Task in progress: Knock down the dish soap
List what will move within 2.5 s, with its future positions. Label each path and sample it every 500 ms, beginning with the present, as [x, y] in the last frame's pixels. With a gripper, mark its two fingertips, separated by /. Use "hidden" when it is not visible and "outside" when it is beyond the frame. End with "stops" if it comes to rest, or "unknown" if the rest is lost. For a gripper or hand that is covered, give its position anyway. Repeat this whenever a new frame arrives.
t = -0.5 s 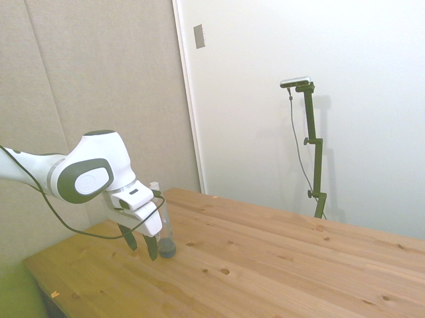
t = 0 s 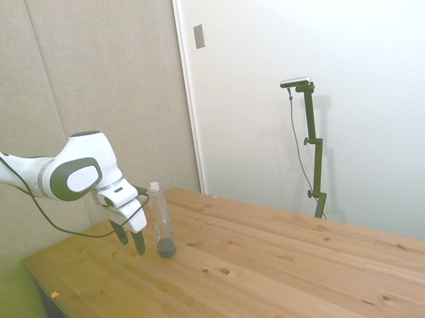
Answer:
clear dish soap bottle: [162, 224] [162, 224] [162, 224] [165, 223] [186, 222] [213, 231]
robot gripper: [141, 254]/[126, 244] [137, 244]/[127, 235] [143, 233]/[136, 229] [150, 222]/[148, 220] [182, 212]/[180, 210] [209, 203]/[207, 202]

